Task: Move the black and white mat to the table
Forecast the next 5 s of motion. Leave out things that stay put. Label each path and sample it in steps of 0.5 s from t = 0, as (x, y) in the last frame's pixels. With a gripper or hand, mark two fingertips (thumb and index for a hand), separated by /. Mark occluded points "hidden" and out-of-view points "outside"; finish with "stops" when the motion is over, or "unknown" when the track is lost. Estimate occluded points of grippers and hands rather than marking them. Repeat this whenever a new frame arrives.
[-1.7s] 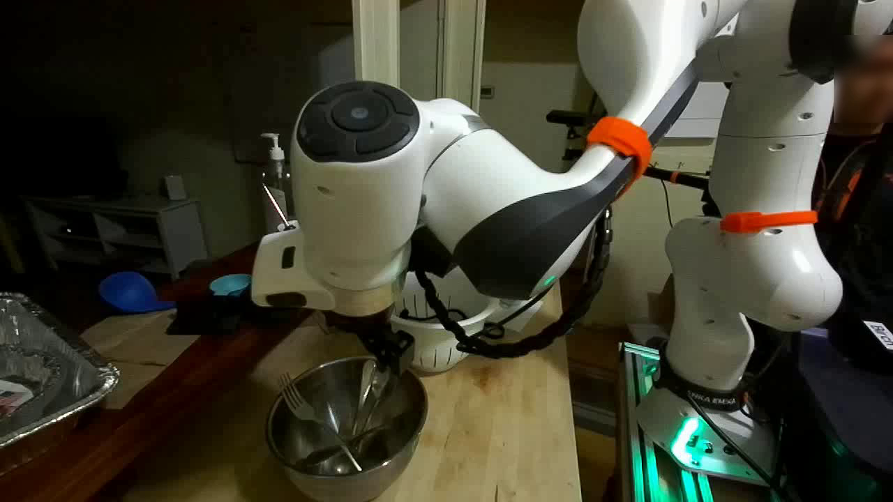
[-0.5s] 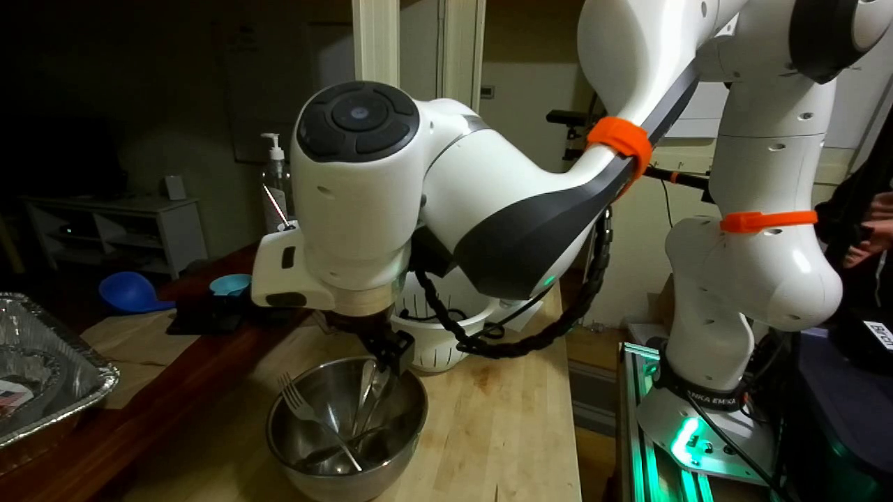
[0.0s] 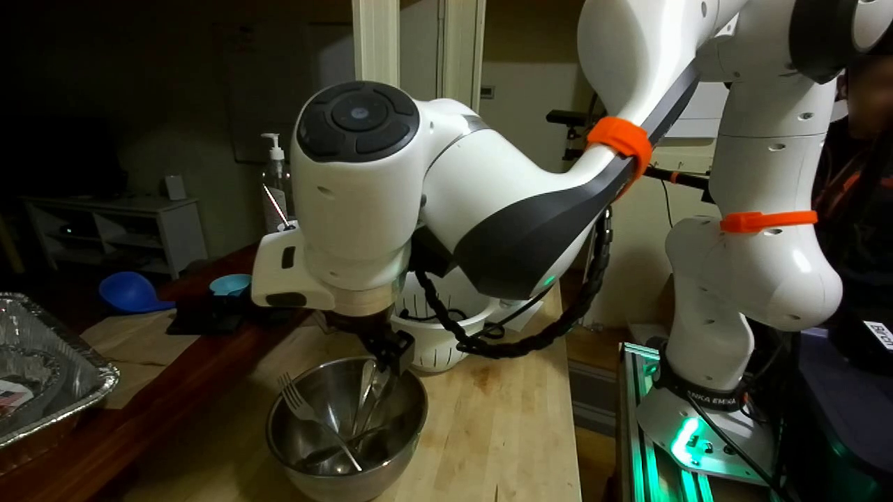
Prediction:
human hand: outside outside outside outside (685, 202)/(670, 215) (653, 225)/(639, 237) (679, 223)/(667, 234) (681, 241)/(672, 255) (674, 250)/(664, 265) outside outside
gripper: (334, 321)/(381, 361) (334, 321)/(381, 361) (334, 321)/(381, 361) (334, 321)/(381, 361) (343, 288)/(377, 334) (407, 232)/(419, 277) (420, 227)/(428, 269) (449, 227)/(443, 257) (454, 256)/(444, 282) (453, 259)/(444, 286) (444, 269)/(449, 297)

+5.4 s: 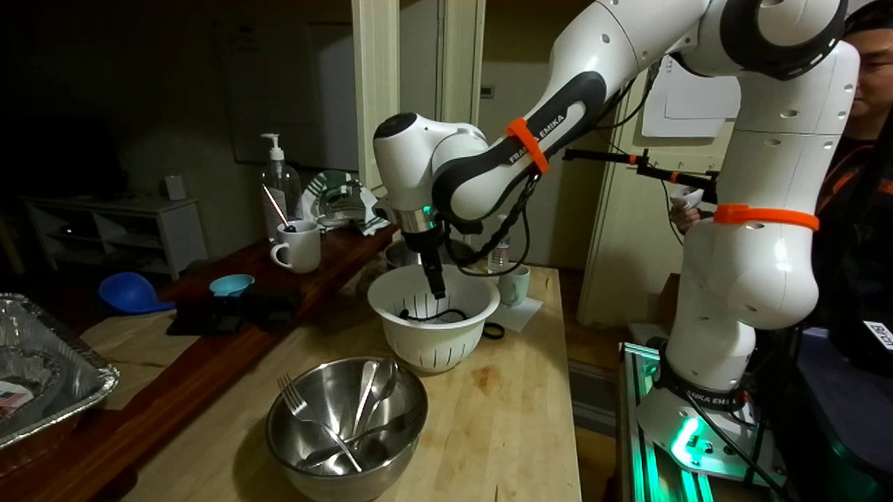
gripper: (433, 266)/(441, 295) (403, 280)/(421, 308) (407, 295)/(427, 323) (406, 294)/(425, 323) (403, 300)/(418, 326) (401, 302)/(410, 325) (398, 316)/(407, 337) (399, 310)/(407, 335) (406, 314)/(409, 320) (408, 312)/(408, 313) (417, 316)/(423, 326)

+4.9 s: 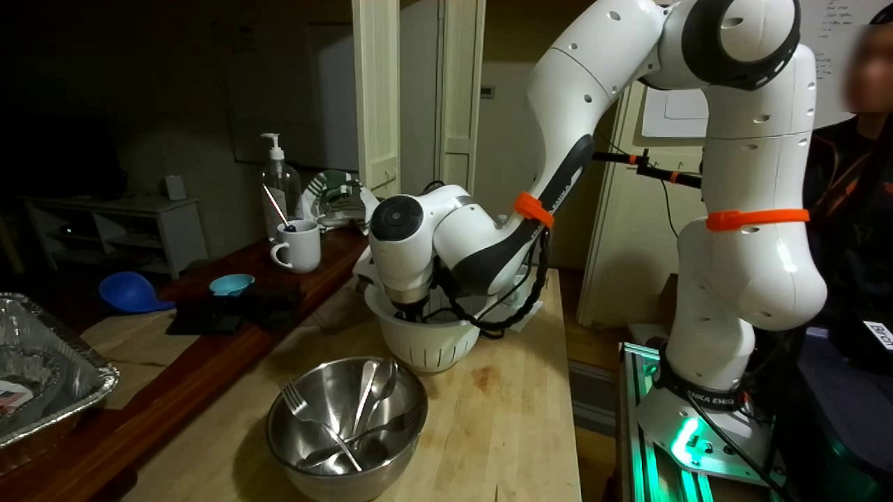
black and white mat: (430, 328) (427, 328) (427, 328) (427, 328) (427, 328) (426, 327) (424, 326) (432, 314) (450, 287) (468, 261) (479, 266)
gripper: (412, 316)/(414, 322) (418, 302)/(434, 325) (404, 283)/(422, 315) (405, 291)/(422, 321) (402, 304)/(412, 322) (392, 308)/(402, 326) (395, 317)/(395, 318) (398, 310)/(399, 312) (418, 259)/(419, 260) (461, 199)/(461, 200) (507, 182)/(506, 183)

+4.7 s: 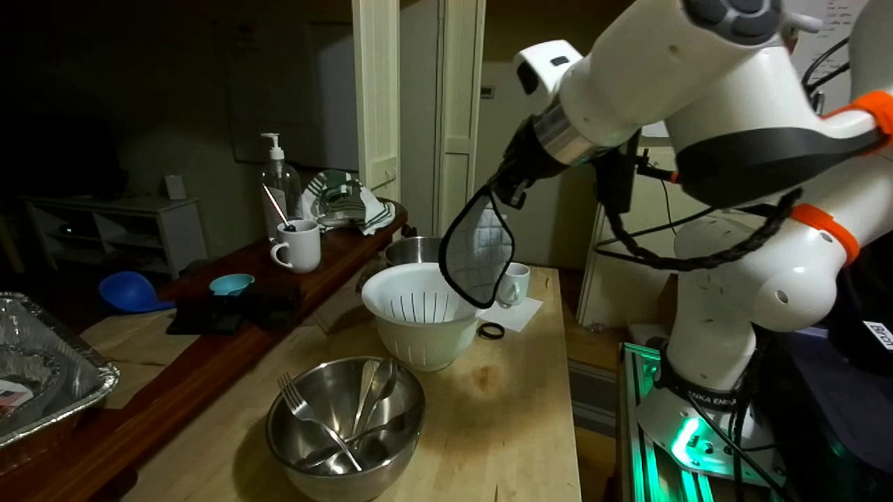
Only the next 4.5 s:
black and white mat: (476, 248) (481, 282) (486, 317) (483, 349) (475, 381) (473, 401) (479, 410) (474, 409) (466, 406) (459, 403)
gripper: (489, 185)/(489, 186) (509, 197)/(508, 198) (482, 256)/(482, 257) (475, 309)/(475, 311) (487, 350)/(488, 351) (505, 380)/(507, 380) (519, 410)/(520, 410) (514, 424)/(516, 424) (485, 421)/(514, 423) (456, 366)/(506, 380)

